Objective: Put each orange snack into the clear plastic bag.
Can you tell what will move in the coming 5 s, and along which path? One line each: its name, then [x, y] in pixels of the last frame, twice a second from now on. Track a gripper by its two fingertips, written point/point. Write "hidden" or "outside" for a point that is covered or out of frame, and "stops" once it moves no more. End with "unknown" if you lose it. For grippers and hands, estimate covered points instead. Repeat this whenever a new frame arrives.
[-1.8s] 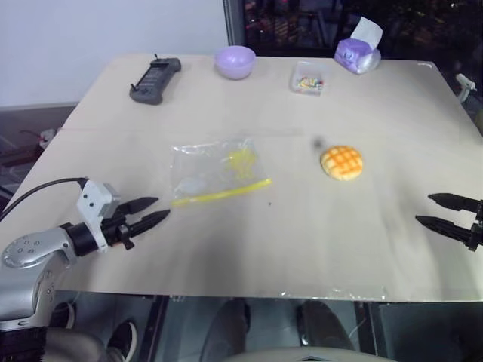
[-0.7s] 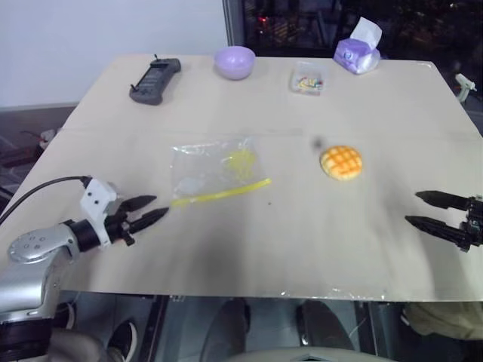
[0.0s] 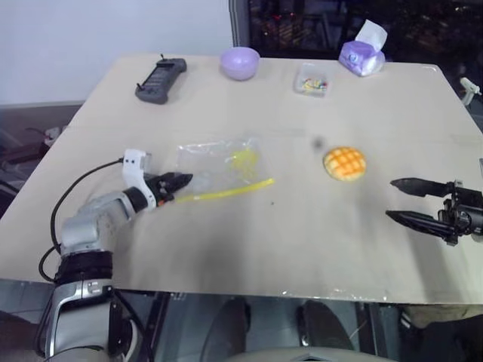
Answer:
clear zip bag with yellow seal: [223, 170] [238, 168] [258, 164] [266, 140] [267, 131] [272, 133] [276, 136] [279, 135] [274, 132] [268, 130] [267, 132]
left gripper: [189, 176]/[193, 175] [207, 177]/[209, 176] [233, 164]/[234, 162] [254, 132]/[255, 131] [263, 119]/[264, 118] [263, 124]/[264, 123] [251, 124]/[252, 123] [237, 121]/[239, 119] [240, 130]/[248, 134] [244, 140]/[257, 149] [243, 135]/[255, 145]
right gripper: [390, 183]/[386, 212] [388, 189]/[382, 218] [384, 193]/[378, 221] [342, 181]/[333, 210] [319, 158]/[303, 182] [328, 133]/[311, 156] [325, 127]/[315, 142] [317, 117]/[315, 124] [308, 117]/[306, 122] [299, 116]/[297, 121] [295, 123]/[293, 127]

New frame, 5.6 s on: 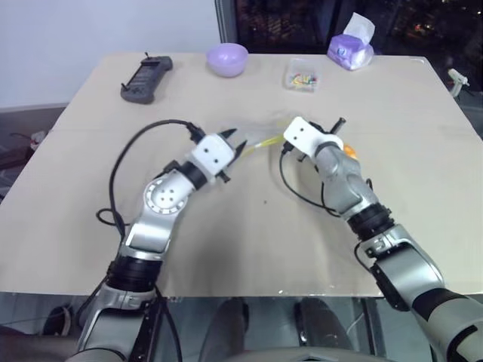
left gripper: [237, 129]/[248, 140] [244, 140]/[253, 151] [244, 148]/[253, 158] [244, 150]/[252, 160] [249, 150]/[253, 154] [251, 149]/[253, 151] [252, 147]/[254, 150] [252, 149]/[254, 151] [251, 151]/[254, 153] [253, 153]/[255, 155] [259, 157]/[262, 160]
right gripper: [289, 134]/[288, 137] [289, 134]/[287, 138] [288, 134]/[287, 138] [288, 134]/[286, 138] [288, 134]/[286, 137] [289, 139]/[286, 146] [292, 148]/[286, 157] [285, 146]/[281, 153] [278, 145]/[275, 149] stops

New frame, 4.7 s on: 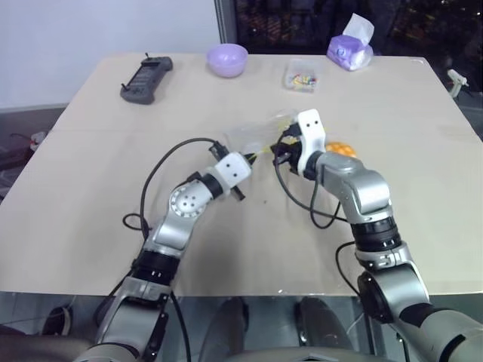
clear zip bag with yellow seal: [270, 135] [272, 143] [272, 141] [272, 141] [277, 146] [278, 139] [277, 134] [278, 133] [281, 134] [287, 137] [294, 140]
round orange bun: [337, 158] [337, 158] [336, 158] [338, 158] [340, 160] [342, 157] [349, 152] [339, 147] [319, 143] [309, 141] [302, 136]
left gripper: [254, 154]/[257, 156] [263, 160]/[265, 162] [263, 155]/[266, 158] [262, 154]/[264, 157] [260, 150]/[263, 152] [259, 147]/[261, 149] [259, 148]/[261, 150] [260, 148]/[263, 151] [264, 151]/[267, 153] [272, 154]/[275, 156] [283, 156]/[285, 159]
right gripper: [272, 146]/[271, 149] [277, 146]/[276, 152] [291, 145]/[281, 154] [287, 123]/[278, 154] [332, 127]/[309, 154] [343, 149]/[320, 164] [349, 152]/[337, 159] [339, 150]/[334, 155] [322, 144]/[315, 152] [312, 142]/[306, 151] [308, 136]/[302, 147]

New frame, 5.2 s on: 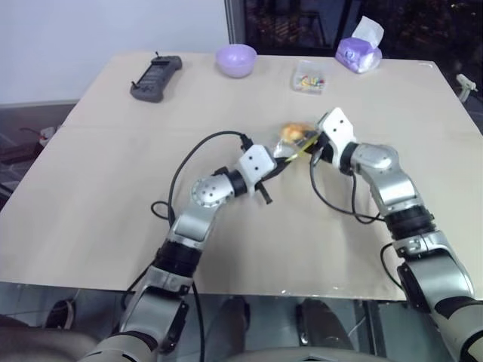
clear zip bag with yellow seal: [297, 141] [305, 150] [310, 153] [311, 153] [306, 144] [300, 126] [300, 127] [303, 136] [301, 139] stops
round orange bun: [299, 134] [295, 151] [294, 158] [295, 158] [292, 151] [283, 136] [285, 136] [291, 143] stops
left gripper: [288, 158]/[290, 161] [289, 158]/[291, 161] [289, 158]/[292, 161] [289, 158]/[292, 161] [284, 143]/[286, 146] [270, 107]/[273, 110] [274, 108]/[277, 112] [284, 125]/[286, 129] [285, 129]/[286, 133] [286, 133]/[288, 136] [286, 134]/[288, 137]
right gripper: [306, 134]/[301, 146] [319, 145]/[310, 168] [354, 149]/[339, 176] [356, 146]/[346, 164] [346, 137]/[341, 145] [349, 109]/[339, 124] [323, 105]/[312, 129] [294, 112]/[287, 142] [293, 113]/[288, 143] [291, 123]/[289, 140] [289, 129]/[289, 137]

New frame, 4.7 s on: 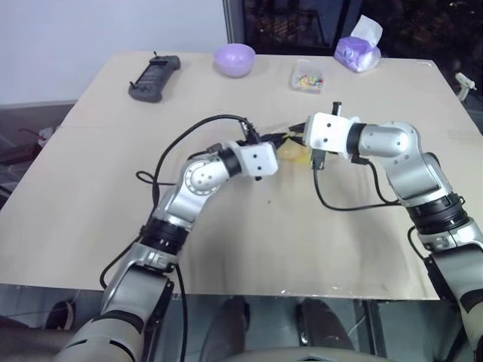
clear zip bag with yellow seal: [300, 142] [300, 142] [300, 142] [299, 131] [278, 119] [247, 111] [249, 112] [270, 85] [279, 116] [285, 135] [286, 135]
round orange bun: [293, 146] [293, 146] [293, 146] [289, 140] [269, 128] [234, 120] [235, 120] [256, 101] [264, 126] [272, 143] [273, 143]
left gripper: [287, 134]/[288, 137] [286, 134]/[288, 137] [286, 134]/[288, 137] [270, 104]/[272, 108] [247, 90]/[250, 94] [216, 84]/[219, 87] [220, 85]/[223, 88] [227, 44]/[231, 47] [243, 85]/[246, 88] [253, 105]/[256, 109] [254, 106]/[257, 109]
right gripper: [289, 128]/[289, 137] [288, 129]/[288, 137] [288, 131]/[288, 136] [309, 105]/[309, 111] [341, 92]/[340, 98] [378, 95]/[376, 101] [373, 98]/[371, 104] [360, 99]/[357, 118] [344, 120]/[332, 141] [338, 118]/[325, 139] [321, 109]/[310, 132]

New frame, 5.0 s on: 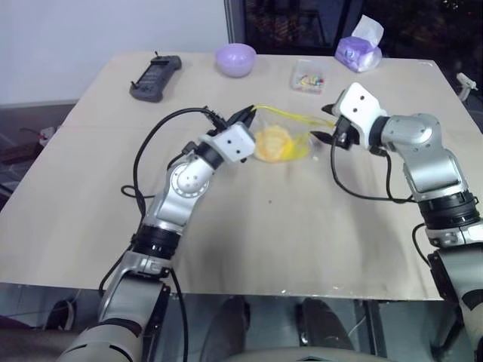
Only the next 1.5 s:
clear zip bag with yellow seal: [286, 135] [286, 138] [287, 141] [289, 163]
round orange bun: [273, 143] [278, 143] [282, 143] [287, 162]
left gripper: [254, 106]/[257, 109] [253, 119]/[255, 122] [251, 133]/[254, 136] [251, 173]/[253, 176]
right gripper: [321, 109]/[310, 132] [322, 125]/[314, 141] [322, 141]/[318, 150] [319, 186]/[318, 189]

